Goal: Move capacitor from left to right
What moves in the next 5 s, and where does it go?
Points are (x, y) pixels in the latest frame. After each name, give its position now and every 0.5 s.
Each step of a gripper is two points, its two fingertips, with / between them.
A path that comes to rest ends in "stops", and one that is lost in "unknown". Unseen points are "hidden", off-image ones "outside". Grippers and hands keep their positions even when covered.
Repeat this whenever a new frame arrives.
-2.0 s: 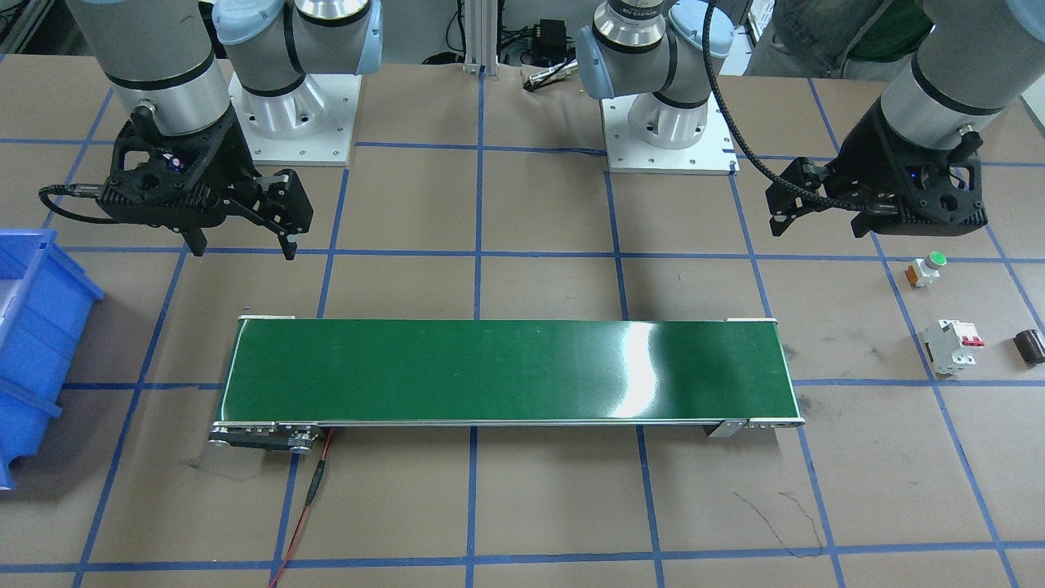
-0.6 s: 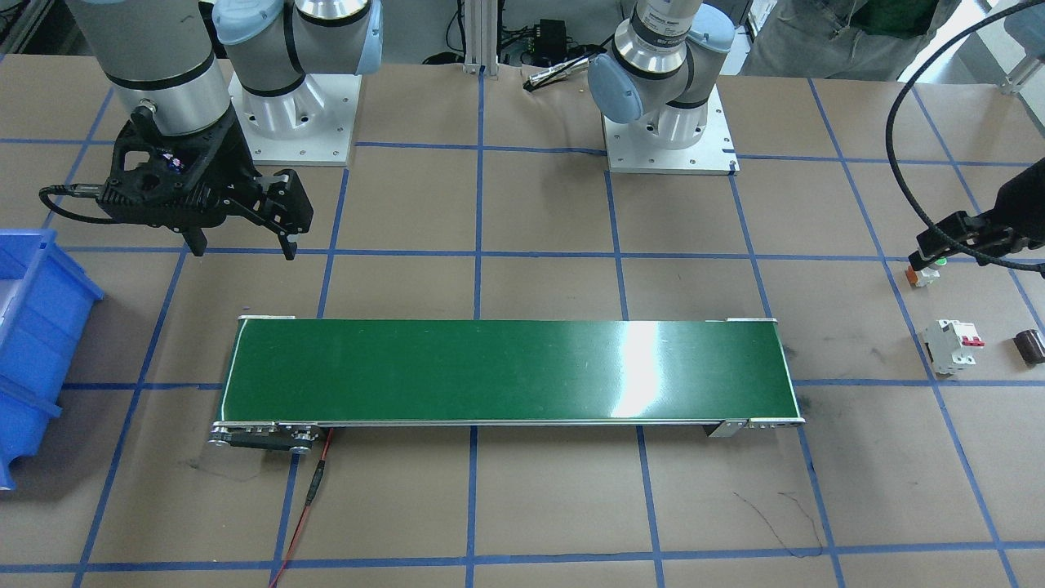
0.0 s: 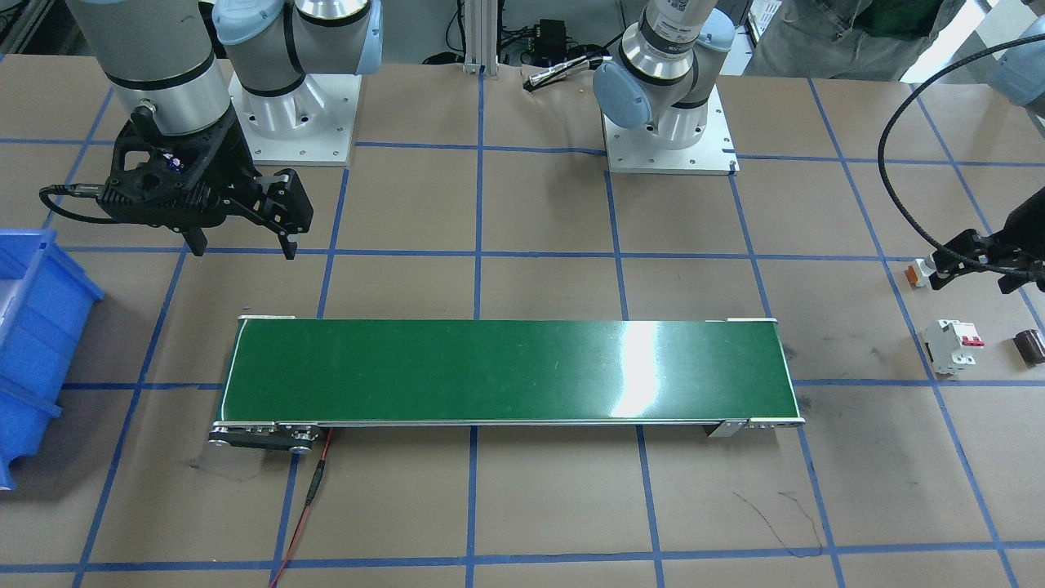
robot's left gripper: (997, 285)/(933, 281) (1000, 292)/(940, 284) (1031, 286)/(972, 274) outside/(990, 294) outside/(1016, 317) outside/(1009, 332) outside/(1013, 337) outside/(1019, 338) outside/(1013, 339) outside/(1009, 342) (1037, 341)/(1018, 342)

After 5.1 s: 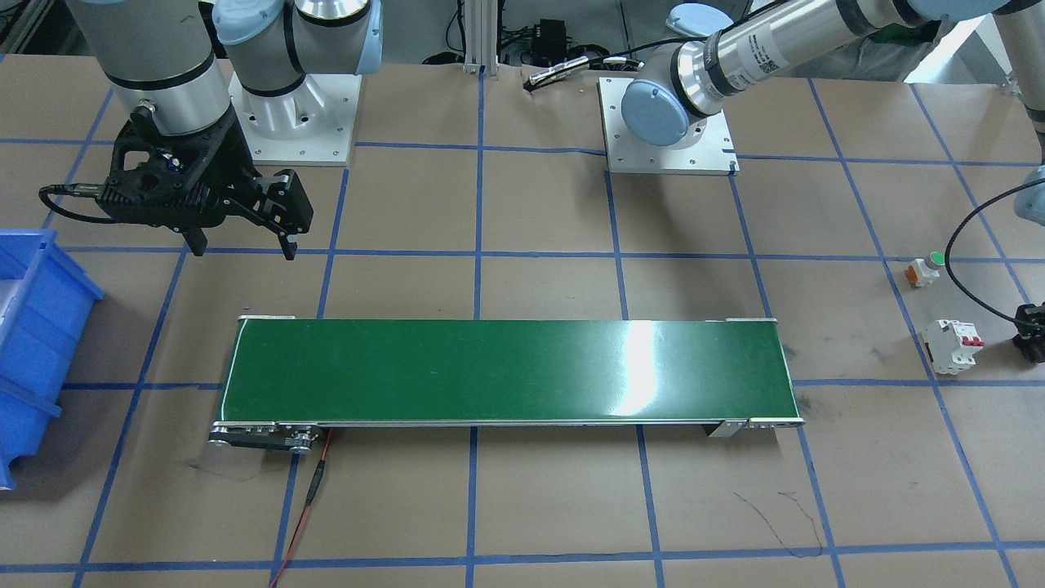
dark brown cylindrical capacitor: (1030, 346) hidden hidden hidden hidden (749, 368) (730, 370) (711, 372) (691, 374) (665, 373) (639, 373)
robot's left gripper: (1038, 340)/(1019, 342) outside outside/(1027, 298) (925, 320)/(900, 322) (796, 337)/(773, 338) (754, 353)/(732, 353) (749, 361)/(727, 361) (748, 365)/(705, 364) (797, 368)/(729, 366) (837, 349)/(764, 349) (844, 282)/(770, 283)

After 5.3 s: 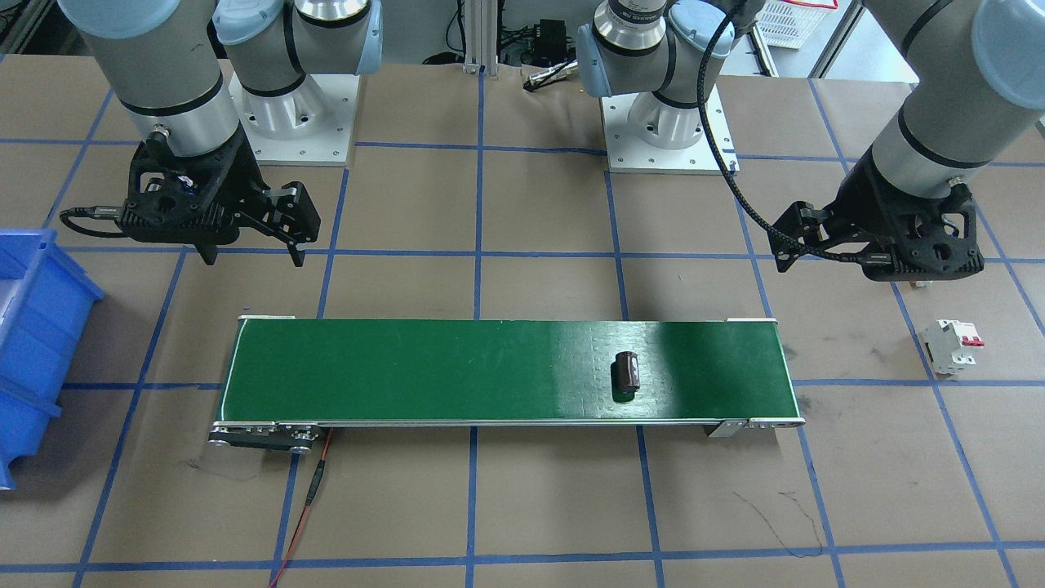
dark brown cylindrical capacitor: (625, 372) (603, 372) (578, 372) (554, 372) (528, 372) (502, 372) (477, 372) (452, 372) (427, 372) (400, 372) (373, 372)
robot's right gripper: (297, 260)/(217, 258) (304, 272)/(225, 270) (306, 275)/(229, 274) (317, 288)/(242, 289) (341, 316)/(271, 321) (352, 338)/(284, 345) (369, 336)/(306, 344) (373, 336)/(310, 345) (376, 335)/(313, 343) (378, 338)/(316, 344) (381, 346)/(321, 351)

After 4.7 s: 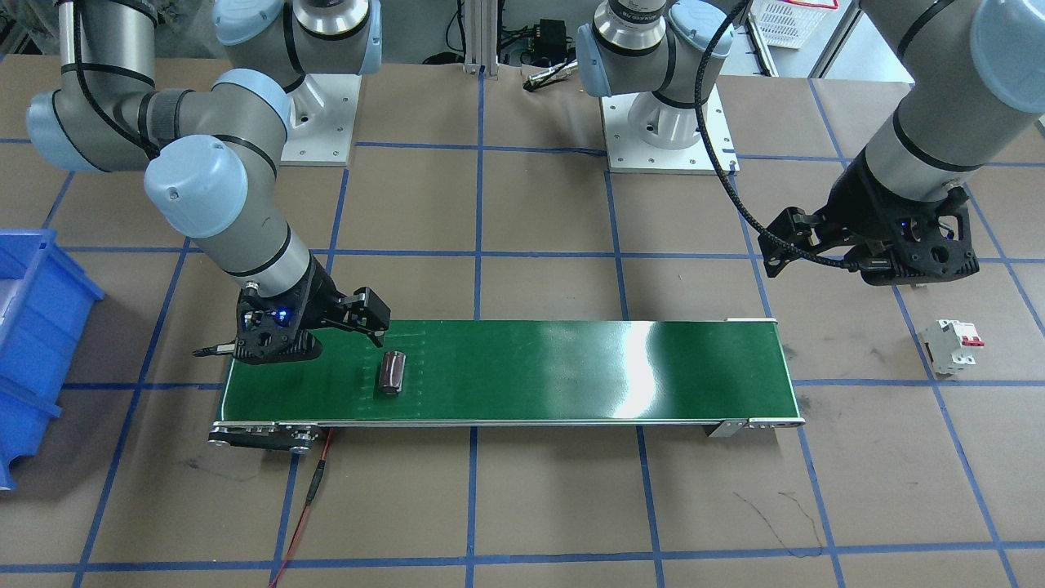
dark brown cylindrical capacitor: (392, 372) (365, 372) (340, 373) (334, 379) (234, 354) (100, 324) hidden hidden hidden hidden hidden
robot's right gripper: (378, 339)/(317, 345) (381, 348)/(323, 354) (374, 359)/(330, 363) (356, 367)/(333, 369) (288, 355)/(262, 356) (132, 309)/(99, 307) outside outside outside outside outside

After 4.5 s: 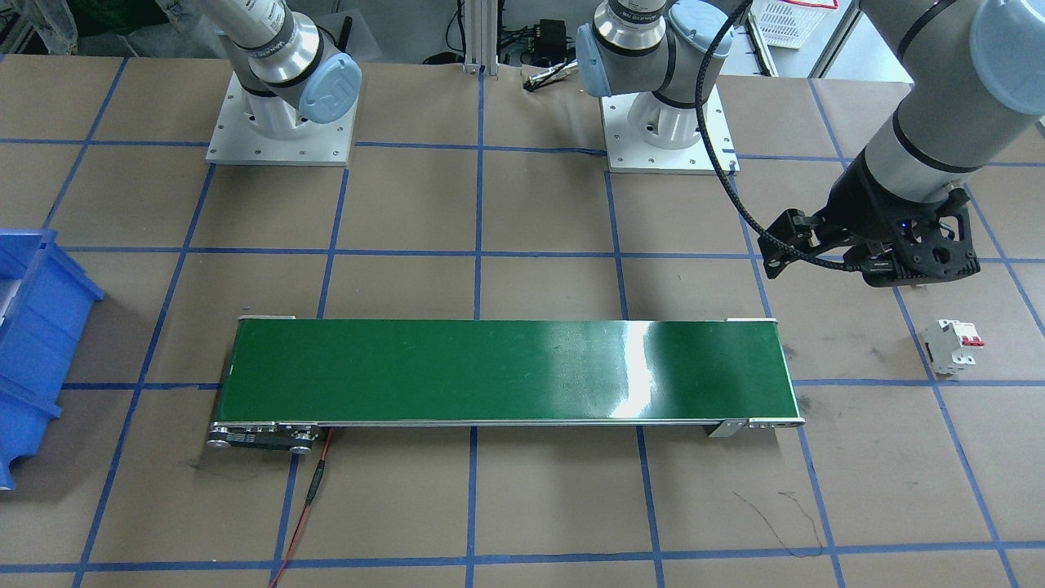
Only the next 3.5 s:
robot's left gripper: (841, 261)/(769, 268) (842, 260)/(769, 267) (842, 259)/(769, 266) (844, 258)/(770, 265) (851, 249)/(776, 256) (853, 243)/(778, 251) (854, 242)/(779, 250) (857, 235)/(781, 243)
robot's right gripper: outside outside outside outside outside (153, 272)/(63, 266) (232, 269)/(146, 263) (235, 270)/(149, 264)

